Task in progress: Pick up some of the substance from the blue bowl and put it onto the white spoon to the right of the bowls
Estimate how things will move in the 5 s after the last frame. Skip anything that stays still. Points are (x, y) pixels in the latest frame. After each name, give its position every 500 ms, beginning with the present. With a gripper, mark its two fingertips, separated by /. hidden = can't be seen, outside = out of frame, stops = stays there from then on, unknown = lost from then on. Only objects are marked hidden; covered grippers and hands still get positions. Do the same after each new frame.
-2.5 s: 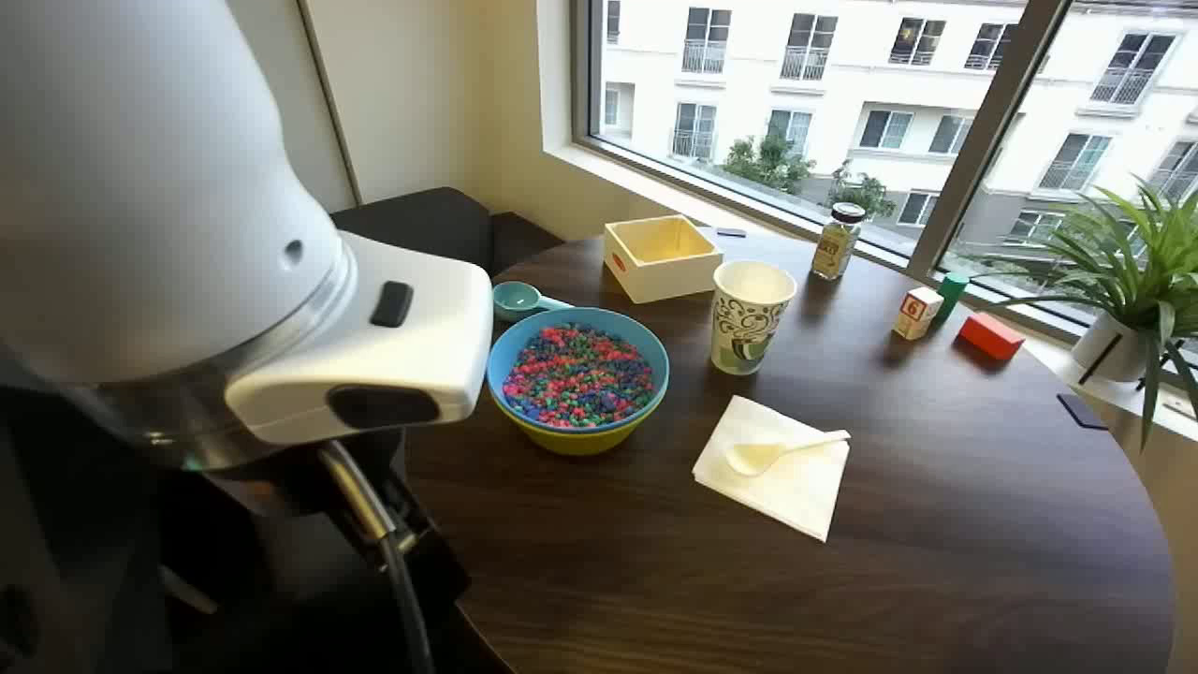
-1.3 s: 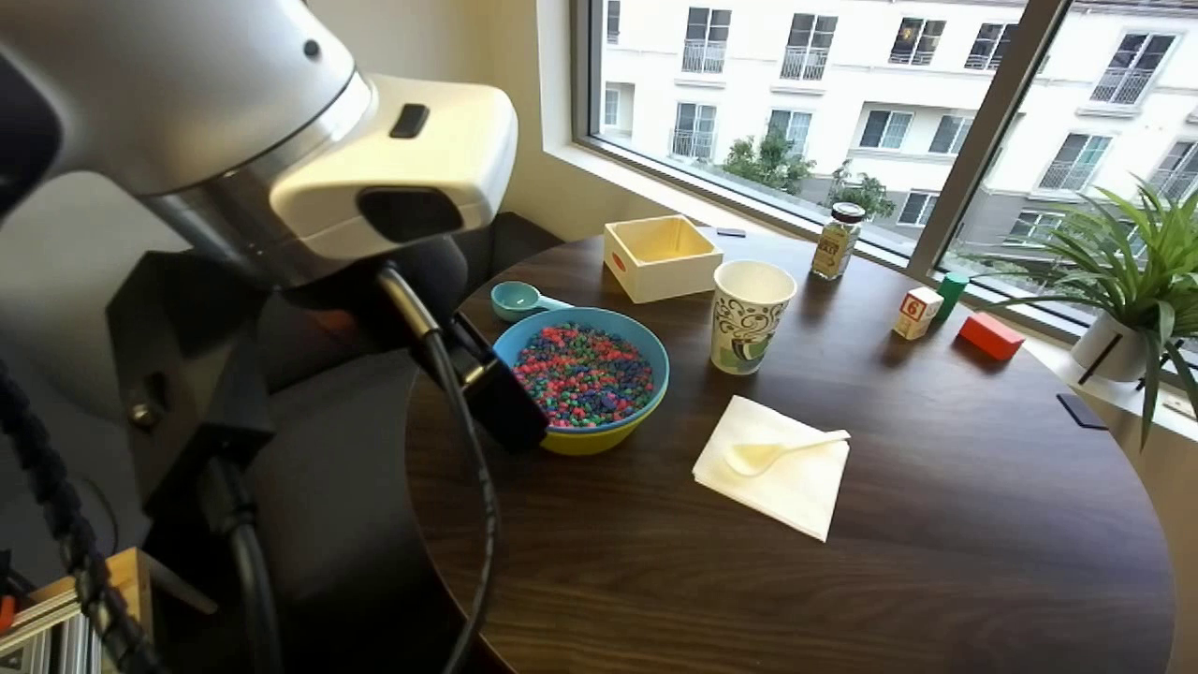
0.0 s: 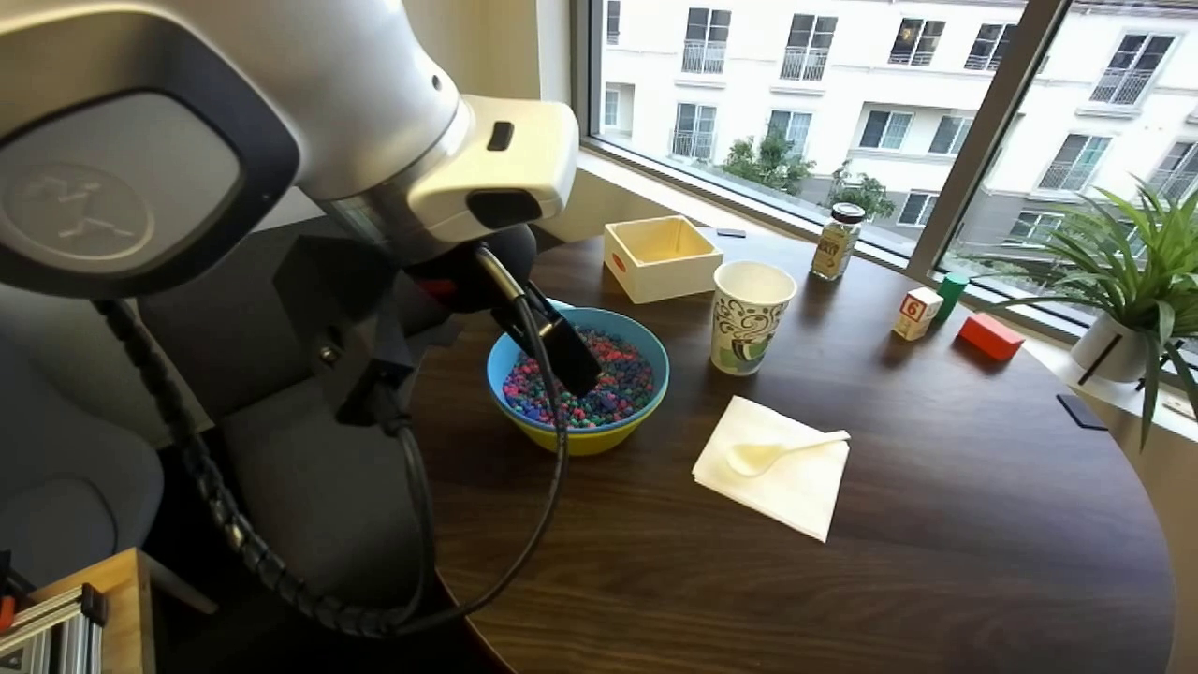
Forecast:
gripper: (587, 387)/(529, 331) (596, 384)/(540, 332) (603, 395)/(557, 353) (595, 384)/(582, 373) (595, 377)/(591, 375) (638, 347)/(634, 344) (685, 383)/(681, 380) (692, 389)/(688, 386) (730, 426)/(726, 422) (753, 449)/(749, 446) (759, 448)/(755, 445)

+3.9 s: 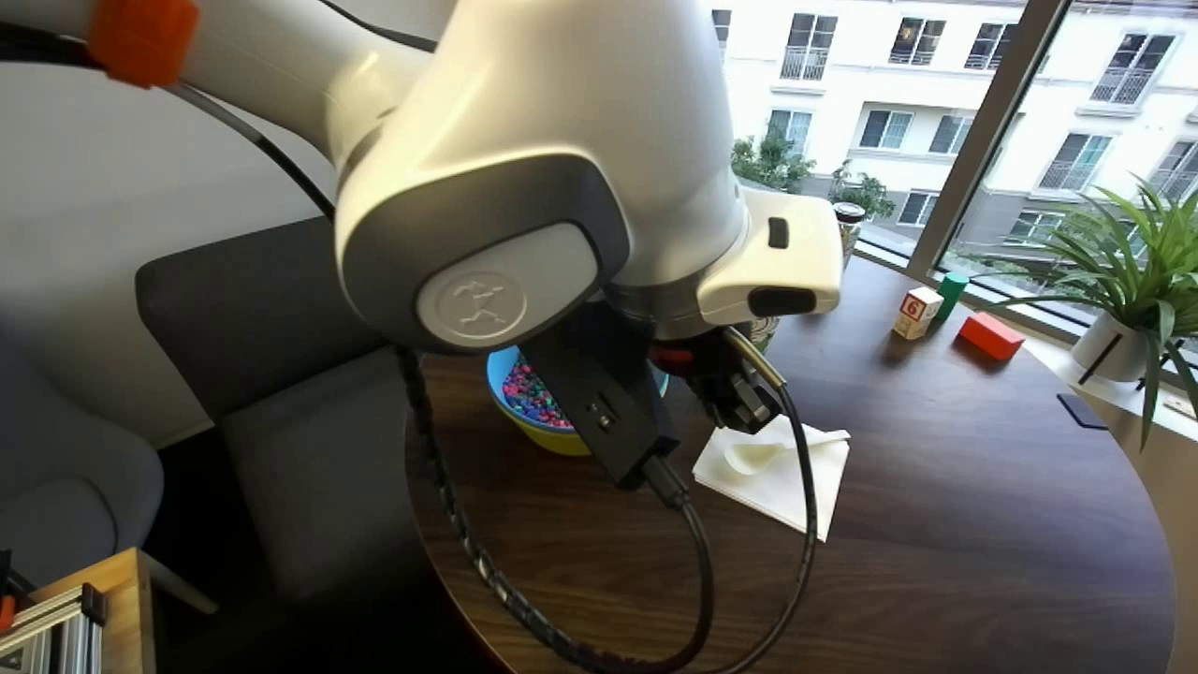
gripper: (725, 421)/(721, 417) (751, 449)/(747, 445) (759, 448)/(755, 444) (756, 449)/(749, 442) (773, 454)/(732, 418) (761, 354)/(692, 309) (653, 351)/(590, 305) (622, 398)/(563, 354) (611, 396)/(583, 376) (604, 390)/(593, 382) (610, 383)/(601, 378)

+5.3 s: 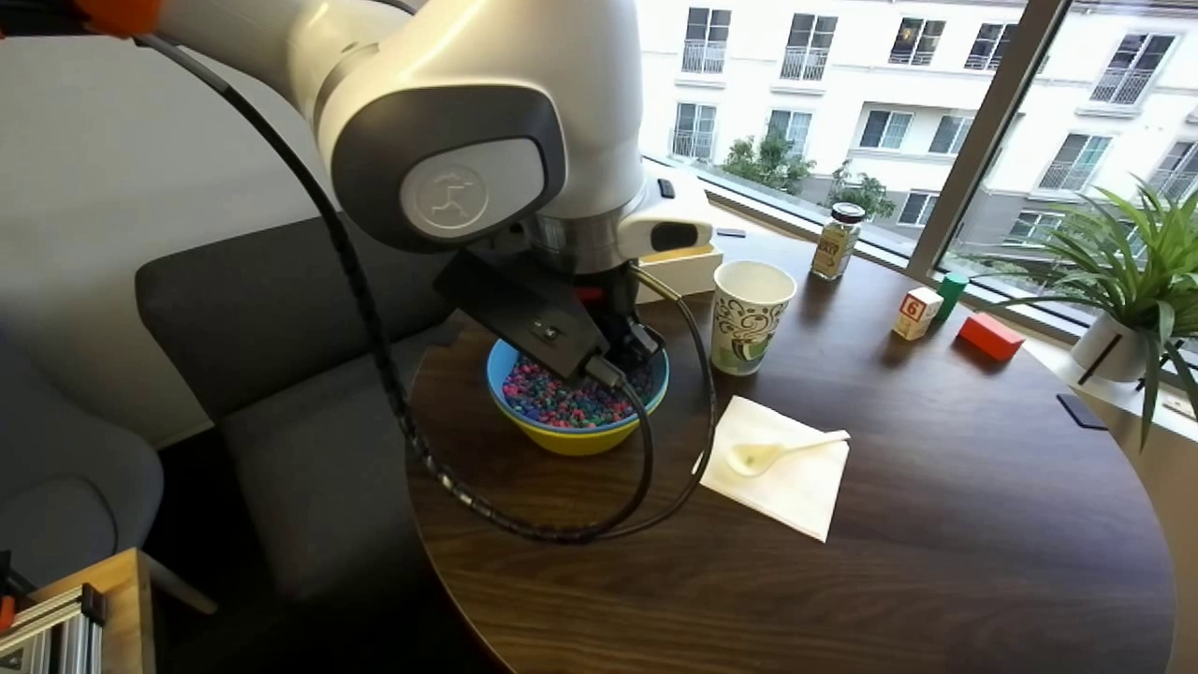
gripper: (611, 381)/(603, 375) (618, 368)/(609, 362) (672, 367)/(662, 361) (731, 431)/(722, 423) (746, 449)/(738, 441) (753, 450)/(745, 442) (753, 456)/(745, 447) (756, 455)/(748, 447) (762, 462)/(741, 438) (781, 458)/(742, 414) (799, 424)/(736, 361)

